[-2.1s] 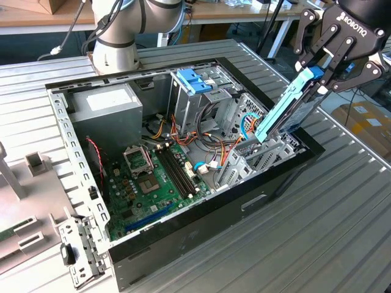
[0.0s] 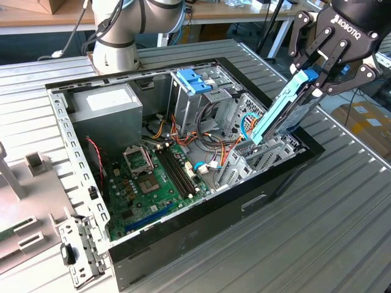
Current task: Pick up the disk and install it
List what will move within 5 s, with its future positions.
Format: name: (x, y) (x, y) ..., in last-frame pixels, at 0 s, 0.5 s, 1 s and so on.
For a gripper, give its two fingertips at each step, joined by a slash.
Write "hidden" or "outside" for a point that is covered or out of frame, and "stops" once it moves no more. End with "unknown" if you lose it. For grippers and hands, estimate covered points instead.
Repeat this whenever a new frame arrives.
hard disk in blue caddy: (298, 104) (294, 106) (292, 108) (290, 110) (288, 112) (286, 114) (283, 117) (281, 117) (279, 119) (278, 121) (276, 123)
gripper: (291, 88)/(302, 100) (287, 89)/(299, 102) (285, 91)/(296, 103) (283, 93)/(294, 106) (281, 96)/(292, 108) (278, 98)/(289, 110) (276, 100)/(287, 112) (274, 101)/(284, 113) (272, 103)/(283, 115) (271, 106)/(281, 118) (269, 108)/(280, 120)

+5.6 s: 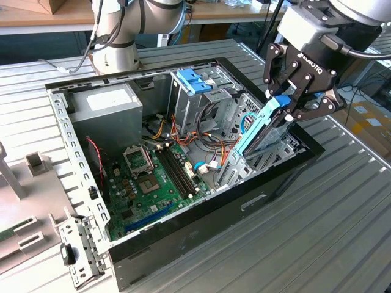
hard disk in blue caddy: (275, 126) (274, 127) (274, 128) (273, 129) (272, 130) (256, 150) (249, 158) stops
gripper: (268, 111)/(278, 123) (266, 113)/(276, 125) (266, 114)/(276, 126) (266, 114)/(276, 126) (266, 114)/(276, 126) (265, 112)/(278, 127) (266, 115)/(275, 127) (268, 120)/(271, 123) (273, 121)/(273, 122) (277, 120)/(277, 121) (280, 120)/(281, 120)

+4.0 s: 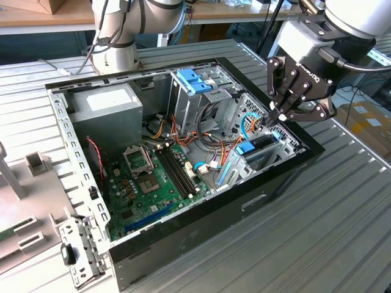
gripper: (273, 121)/(273, 122) (277, 120)/(277, 121) (280, 120)/(281, 120) (285, 118)/(285, 119) (287, 117)/(287, 118) stops

